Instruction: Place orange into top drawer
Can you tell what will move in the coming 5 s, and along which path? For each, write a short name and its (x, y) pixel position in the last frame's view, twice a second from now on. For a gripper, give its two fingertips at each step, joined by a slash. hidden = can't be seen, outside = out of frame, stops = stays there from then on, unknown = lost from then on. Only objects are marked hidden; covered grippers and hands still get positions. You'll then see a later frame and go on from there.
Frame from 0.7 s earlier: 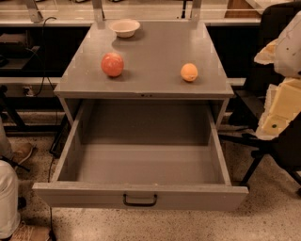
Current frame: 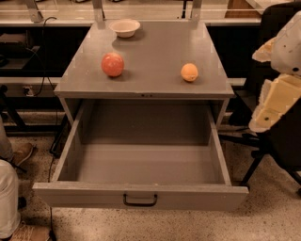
orange: (189, 72) (189, 72) (189, 72) (189, 72) (189, 72) (189, 72) (189, 72) (189, 72) (189, 72) (190, 72) (199, 71)
robot gripper: (256, 129)/(254, 56) (242, 119)/(248, 55) (228, 109)/(243, 53) (219, 100)/(237, 51) (204, 88)/(226, 48) (197, 85)/(220, 48) (190, 83)/(214, 48) (183, 82)/(208, 48) (181, 80)/(197, 57) (183, 78)/(190, 66) (192, 77)/(198, 64)

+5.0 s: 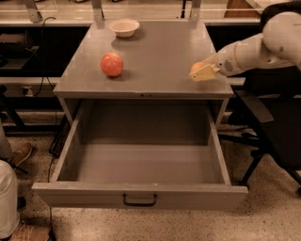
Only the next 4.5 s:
orange: (199, 71) (206, 70) (209, 79) (204, 100) (190, 132) (172, 140) (163, 142) (158, 142) (153, 142) (150, 145)
robot gripper: (192, 77)/(198, 64) (199, 76)/(205, 63) (200, 86)/(207, 72) (195, 107)/(201, 93) (182, 139)/(188, 126) (165, 146)/(171, 133) (156, 148)/(162, 136) (151, 148)/(157, 136) (146, 148)/(152, 136) (144, 154)/(163, 129)

